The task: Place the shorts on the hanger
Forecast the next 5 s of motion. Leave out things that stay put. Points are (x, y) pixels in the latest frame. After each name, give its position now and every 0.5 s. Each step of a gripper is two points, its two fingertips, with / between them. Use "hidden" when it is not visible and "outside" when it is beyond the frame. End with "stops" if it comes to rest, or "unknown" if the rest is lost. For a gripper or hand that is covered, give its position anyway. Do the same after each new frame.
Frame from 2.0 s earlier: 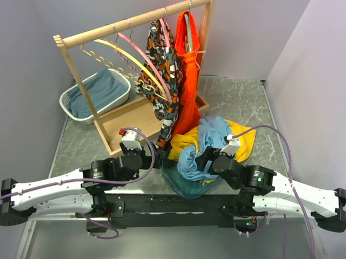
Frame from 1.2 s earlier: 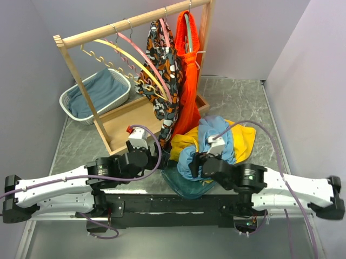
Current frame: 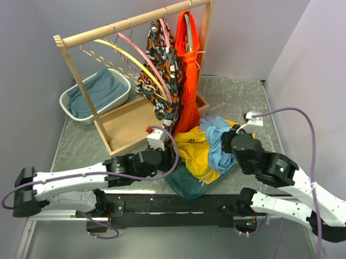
light blue shorts: (219, 145) (221, 135) (218, 129) (217, 132) (217, 135) (212, 139) (191, 149) (188, 150) (187, 149) (188, 141) (187, 125)
robot's left gripper: (171, 155)/(182, 158) (186, 154)/(196, 157) (179, 151)/(186, 151) (185, 154)/(192, 150) (191, 152)/(198, 148) (183, 136)/(183, 136) (166, 120)/(166, 120) (167, 124)/(167, 124) (163, 124)/(163, 124) (142, 115)/(142, 115) (135, 106)/(135, 106)
robot's right gripper: (222, 133)/(222, 133) (236, 108)/(236, 108) (227, 105)/(227, 105) (230, 107)/(230, 107) (231, 111)/(231, 111) (235, 121)/(235, 121) (208, 155)/(221, 157) (193, 154)/(203, 155) (180, 159)/(184, 159) (232, 115)/(232, 115) (232, 97)/(232, 97)

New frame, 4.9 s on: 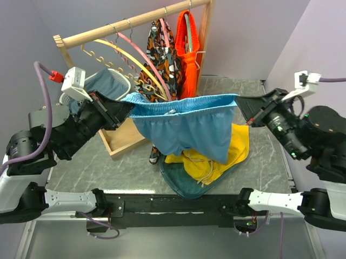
light blue shorts: (185, 125) (193, 126) (191, 135) (169, 163) (164, 172) stops
yellow hanger: (124, 66) (124, 66) (124, 66) (124, 66) (124, 66) (123, 65) (122, 62) (122, 64) (121, 61) (116, 62) (122, 67)
robot's left gripper: (134, 103)/(134, 103) (148, 110)/(148, 110) (139, 87)/(139, 87) (135, 133)/(135, 133) (142, 154)/(142, 154) stops
robot's right gripper: (236, 95)/(236, 95) (243, 94)/(243, 94) (262, 73)/(262, 73) (211, 123)/(211, 123) (202, 145)/(210, 144) (172, 81)/(185, 77) (145, 71)/(156, 65) (140, 58)/(151, 54) (140, 64)/(151, 59) (136, 81)/(146, 77) (137, 70)/(151, 63)

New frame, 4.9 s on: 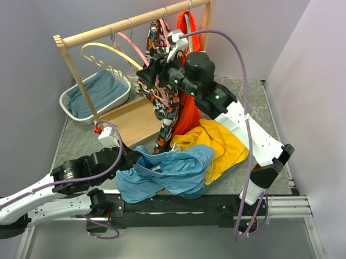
pink hanger: (139, 64) (138, 62) (139, 63) (137, 59) (138, 57) (142, 56) (149, 60) (161, 74) (196, 122) (198, 147) (200, 163)
yellow hanger: (122, 67) (120, 65) (118, 66) (119, 63) (121, 68) (113, 73) (111, 74) (118, 72) (117, 72) (117, 71) (119, 68)
robot's left gripper: (141, 153)/(141, 153) (140, 153)/(140, 153) (140, 152)/(140, 152) (140, 152)/(140, 152) (139, 152)/(139, 152) (138, 151)/(138, 151) (138, 150)/(138, 150) (137, 147)/(137, 147) (134, 145)/(134, 145) (132, 140)/(132, 140) (134, 140)/(134, 140)
robot's right gripper: (137, 72)/(151, 66) (141, 61)/(157, 57) (141, 48)/(157, 48) (144, 57)/(154, 56) (141, 72)/(144, 71) (144, 69)/(147, 68) (148, 67)/(150, 66) (161, 79)/(163, 78) (212, 138)/(213, 136) (207, 170)/(208, 168) (214, 166)/(215, 165)

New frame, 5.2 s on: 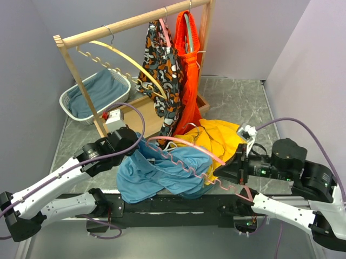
pink hanger: (201, 164) (189, 166) (176, 165) (171, 160) (171, 159) (169, 158) (168, 157) (167, 158) (165, 159) (165, 157) (165, 154)
yellow hanger: (121, 66) (118, 67) (118, 67) (121, 66) (118, 69) (120, 69) (119, 70) stops
robot's left gripper: (134, 138)/(134, 138) (140, 140)/(140, 140) (143, 142)/(149, 142) (150, 141)/(159, 146) (159, 138)/(168, 143) (164, 136)/(166, 137) (154, 135)/(155, 135) (152, 136)/(152, 136) (152, 138)/(152, 138) (152, 137)/(152, 138) (147, 132)/(147, 132)
robot's right gripper: (211, 171)/(212, 169) (194, 172)/(195, 170) (180, 171)/(181, 170) (176, 167)/(178, 165) (175, 167)/(176, 166) (175, 166)/(176, 165) (177, 158)/(187, 151) (192, 154)/(200, 154) (183, 162)/(189, 161) (181, 169)/(189, 166) (191, 164)/(191, 164)

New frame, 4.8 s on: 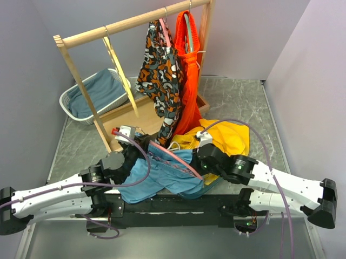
pink hanger: (165, 155) (164, 152) (164, 147) (161, 144) (161, 146) (164, 147) (171, 148) (172, 147) (170, 148) (161, 150) (157, 153)
robot's left gripper: (149, 134)/(149, 134) (144, 130)/(144, 130) (144, 126)/(144, 126) (139, 123)/(140, 123) (137, 123)/(137, 123) (138, 121)/(138, 121) (140, 123)/(140, 123) (139, 124)/(139, 124) (143, 125)/(143, 125) (143, 128)/(143, 128) (143, 130)/(143, 130)
robot's right gripper: (189, 167)/(189, 167) (193, 164)/(193, 164) (195, 163)/(195, 163) (194, 162)/(194, 162) (191, 164)/(191, 164) (189, 165)/(189, 165) (192, 164)/(192, 164) (196, 160)/(196, 160) (188, 154)/(188, 154) (177, 151)/(178, 151) (169, 158)/(178, 151)

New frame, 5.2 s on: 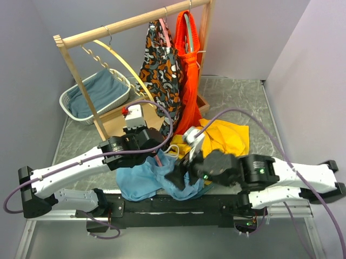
light blue shorts: (158, 173) (156, 172) (155, 171) (156, 169) (159, 160) (160, 142) (157, 122) (156, 107) (155, 103) (154, 104) (154, 105)
pink hanger: (156, 154) (158, 152) (161, 151) (164, 149) (166, 134) (163, 105) (155, 77) (150, 57) (149, 53) (145, 55) (143, 57)
yellow hanger: (118, 70) (118, 71) (118, 72) (119, 72) (118, 73) (116, 73) (115, 74) stops
robot's left gripper: (144, 130)/(144, 130) (146, 130)/(146, 130) (147, 130)/(152, 129) (143, 130)/(157, 131) (134, 130)/(147, 132) (134, 129)/(147, 131) (135, 128)/(147, 130) (132, 128)/(143, 129) (129, 128)/(141, 129) (127, 128)/(139, 129) (134, 133)/(147, 134)
robot's right gripper: (163, 175)/(176, 162) (159, 178)/(169, 169) (169, 169)/(173, 166) (174, 170)/(178, 167) (178, 162)/(181, 159) (170, 116)/(174, 116) (158, 86)/(162, 86) (146, 77)/(151, 77) (146, 71)/(150, 71) (140, 73)/(145, 73) (135, 79)/(149, 80)

